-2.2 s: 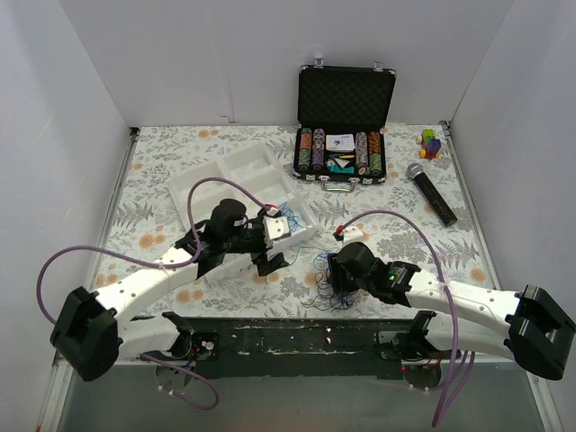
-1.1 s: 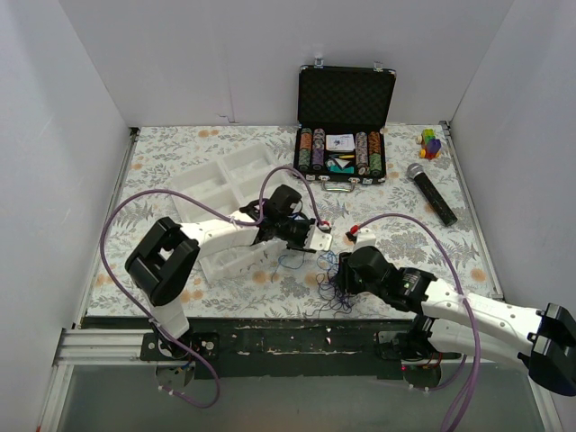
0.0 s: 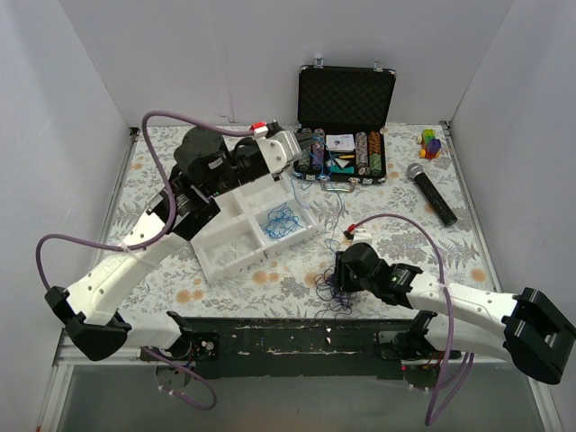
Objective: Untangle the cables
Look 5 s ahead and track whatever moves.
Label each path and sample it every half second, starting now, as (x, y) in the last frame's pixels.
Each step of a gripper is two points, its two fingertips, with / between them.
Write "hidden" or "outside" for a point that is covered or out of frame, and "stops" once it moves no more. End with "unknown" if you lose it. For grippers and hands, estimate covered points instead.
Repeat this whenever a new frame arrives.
blue cable: (322, 185) (306, 96) (300, 139) (294, 183) (289, 213) (286, 220) stops
robot's left gripper: (317, 134)/(318, 137) (283, 40)/(286, 44) (292, 110)/(294, 113) (294, 160)/(296, 162) (279, 174)/(281, 175) (275, 195)/(277, 197) (274, 201)/(275, 203) (276, 208)/(277, 210) (285, 200)/(290, 220) (281, 216)/(287, 237) (222, 138)/(243, 154)
robot's right gripper: (332, 279)/(342, 278) (330, 281)/(340, 280) (327, 271)/(335, 270) (328, 265)/(334, 264) (329, 263)/(336, 261) (329, 260)/(336, 259) (330, 259)/(337, 257) (330, 259)/(338, 257) (331, 258)/(340, 257) (328, 236)/(339, 235) (286, 200)/(288, 200)

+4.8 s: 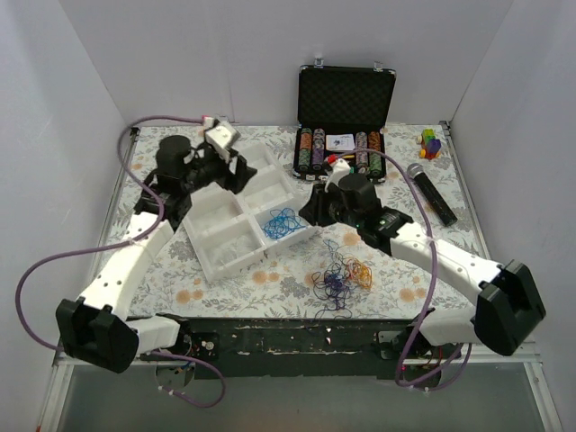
robot's left gripper: (240, 154)/(258, 171) (224, 148)/(244, 164) (223, 150)/(243, 167) (222, 148)/(242, 167) (219, 145)/(241, 166) (219, 148)/(241, 169) (220, 152)/(241, 173) (219, 154)/(241, 176) (219, 154)/(241, 177) (234, 169)/(252, 196) (234, 176)/(251, 203)
robot's right gripper: (300, 211)/(305, 209) (280, 207)/(281, 207) (279, 214)/(279, 214) (281, 214)/(287, 213) (291, 186)/(291, 186) (289, 201)/(289, 201) (288, 210)/(288, 210) (284, 225)/(284, 225) (303, 191)/(312, 189) (315, 242)/(325, 239) (319, 246)/(326, 242)

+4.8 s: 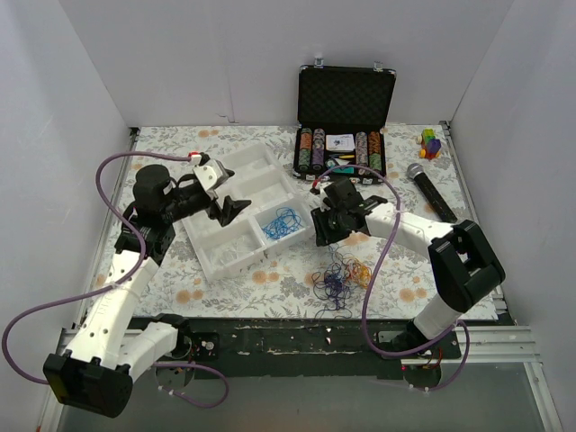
blue cable: (332, 266) (332, 266) (333, 263) (322, 238) (319, 226) (315, 219) (310, 210) (305, 198) (301, 185) (300, 172) (300, 159)
purple cable: (333, 287) (333, 287) (333, 285) (323, 269) (321, 266) (316, 268) (312, 269) (307, 269) (303, 268) (299, 271) (296, 273)
orange-yellow cable: (357, 274) (357, 274) (356, 272) (338, 251) (332, 249) (325, 252) (319, 252) (314, 250) (309, 248) (308, 253) (308, 258)
robot's left gripper: (235, 173)/(252, 201) (232, 178)/(250, 206) (231, 182)/(249, 210) (238, 188)/(254, 216) (286, 201)/(293, 233) (306, 194)/(309, 228) (317, 206)/(310, 239) (321, 205)/(321, 207) (316, 164)/(316, 168) (315, 167)/(315, 171) (311, 135)/(312, 139)
robot's right gripper: (317, 243)/(325, 240) (326, 244)/(326, 244) (328, 227)/(328, 227) (323, 205)/(323, 205) (318, 205)/(318, 205) (316, 184)/(316, 184) (313, 178)/(313, 178) (314, 181)/(315, 180) (314, 239)/(332, 223) (295, 242)/(312, 222) (301, 265)/(319, 251)

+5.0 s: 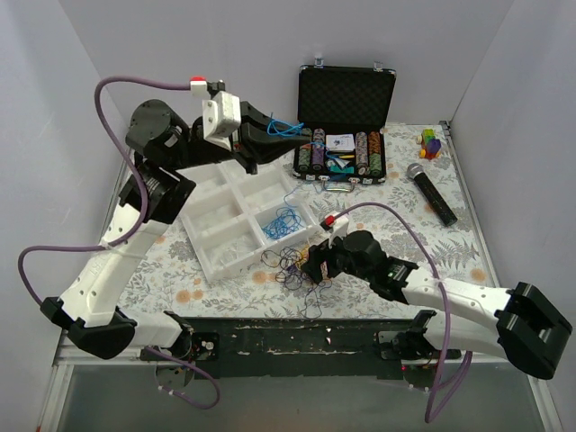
blue cable: (300, 158) (291, 155) (294, 175) (292, 180) (288, 180) (291, 181) (293, 182) (293, 185) (290, 190) (287, 195) (288, 171)
robot's left gripper: (311, 134)/(312, 138) (298, 110)/(299, 114) (300, 156)/(301, 158) (293, 182)/(294, 184) (287, 147)/(289, 150) (295, 156)/(296, 159) (304, 178)/(304, 181) (306, 171)/(306, 174) (299, 160)/(300, 163) (292, 177)/(293, 180) (294, 152)/(295, 155)
robot's right gripper: (301, 265)/(319, 251) (318, 258)/(331, 253) (338, 255)/(350, 252) (339, 251)/(351, 249) stops

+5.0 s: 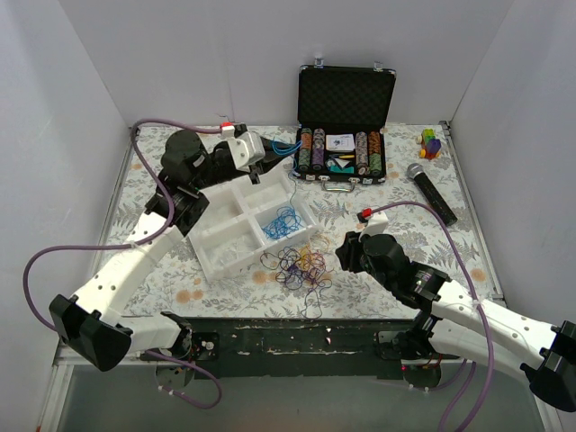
blue cable: (288, 169) (289, 175) (283, 181) (284, 195) (285, 209) (286, 219) (287, 224) stops
robot's left gripper: (297, 147)/(298, 150) (297, 156)/(298, 159) (289, 161)/(290, 163) (286, 176)/(287, 178) (283, 194)/(284, 196) (285, 217)/(285, 219) (284, 225)/(285, 227) (282, 228)/(283, 230) (279, 220)/(284, 232) (277, 214)/(283, 227) (259, 175)/(269, 188)
robot's right gripper: (337, 250)/(347, 247) (336, 250)/(346, 248) (336, 250)/(346, 248) (337, 250)/(347, 247) (337, 249)/(347, 247) (337, 249)/(347, 247) (335, 240)/(345, 238) (303, 207)/(312, 204) (293, 212)/(297, 211) (290, 213)/(293, 212) (277, 253)/(288, 242)

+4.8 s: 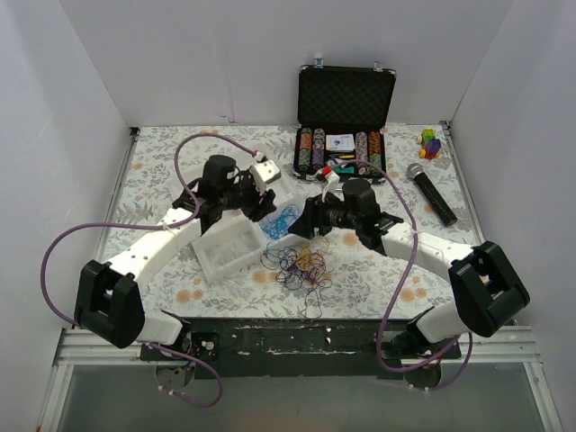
robot's left gripper: (268, 195)/(276, 208) (243, 165)/(256, 181) (235, 176)/(250, 191) (229, 176)/(244, 191) (231, 183)/(246, 197) (228, 182)/(244, 198) (228, 183)/(243, 199) (228, 183)/(244, 199) (228, 182)/(244, 199) (242, 206)/(254, 225) (271, 247)/(276, 268)
robot's right gripper: (288, 229)/(299, 223) (272, 261)/(283, 247) (271, 269)/(277, 256) (275, 255)/(275, 255) (271, 229)/(271, 229) (280, 212)/(280, 212) (273, 217)/(273, 217) (277, 232)/(284, 228) (271, 213)/(276, 208) (291, 251)/(299, 245) (308, 273)/(316, 268)

